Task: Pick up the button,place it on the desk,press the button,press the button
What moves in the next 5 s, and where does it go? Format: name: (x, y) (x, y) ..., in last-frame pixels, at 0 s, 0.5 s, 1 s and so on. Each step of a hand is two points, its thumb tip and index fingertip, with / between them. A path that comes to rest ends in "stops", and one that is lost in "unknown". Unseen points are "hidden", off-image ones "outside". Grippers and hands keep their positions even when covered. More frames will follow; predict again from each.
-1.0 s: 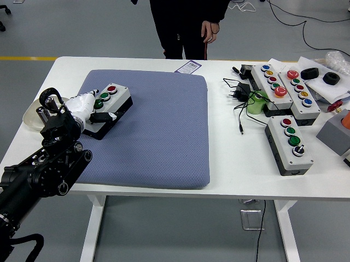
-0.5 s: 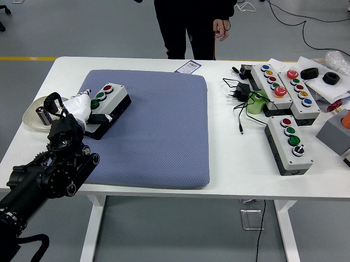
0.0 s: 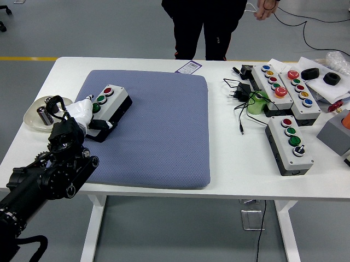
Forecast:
grey push-button box: (107, 112) (113, 113) (124, 118) (137, 126) (140, 136) (137, 138) stops
white five-fingered robot hand: (116, 124)/(92, 96) (123, 122)/(101, 96) (132, 127)/(117, 99) (144, 139)/(139, 107) (143, 149)/(145, 117) (143, 151)/(142, 116) (143, 141)/(147, 92) (153, 114)/(146, 64) (167, 119)/(159, 96) (165, 134)/(153, 119) (169, 140)/(157, 124)
human hand on the left: outside outside (167, 20)/(162, 23) (152, 39)/(148, 43) (149, 48)/(145, 52) (167, 46)/(166, 51) (207, 34)/(211, 46) (230, 3)/(230, 20) (183, 1)/(178, 5) (192, 6)/(186, 15) (203, 6)/(195, 16)
human hand on the right: (255, 14)/(258, 20) (253, 37)/(254, 43) (255, 39)/(252, 45) (238, 38)/(235, 43) (235, 37)/(233, 42) (239, 42)/(241, 47) (241, 47)/(244, 53) outside outside (225, 0)/(229, 2) (236, 1)/(239, 4)

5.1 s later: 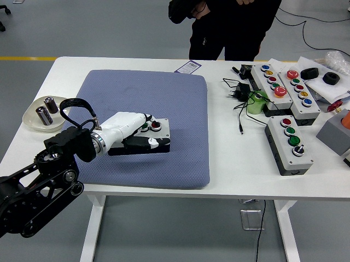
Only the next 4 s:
grey push-button box: (137, 137) (135, 139) (135, 136) (135, 136) (134, 139) (135, 136) (135, 136) (132, 131) (127, 122)
white five-fingered robot hand: (170, 141)/(157, 125) (167, 148)/(155, 129) (161, 131)/(149, 117) (153, 136)/(141, 125) (152, 142)/(140, 128) (128, 90)/(116, 78) (73, 53)/(71, 50) (41, 53)/(55, 62) (36, 56)/(55, 65)
human hand on the left: (205, 6)/(197, 16) (196, 5)/(188, 15) (190, 7)/(183, 17) (199, 7)/(191, 17) (203, 4)/(196, 13) (186, 5)/(180, 16) (181, 10)/(177, 19) (174, 11)/(180, 19) (166, 9)/(176, 23)
human hand on the right: (238, 2)/(241, 5) (228, 1)/(231, 4) (223, 0)/(225, 2) (231, 0)/(234, 2) (234, 2)/(237, 5) (203, 1)/(208, 4) (172, 39)/(179, 49) (155, 96)/(160, 116) (141, 95)/(149, 116)

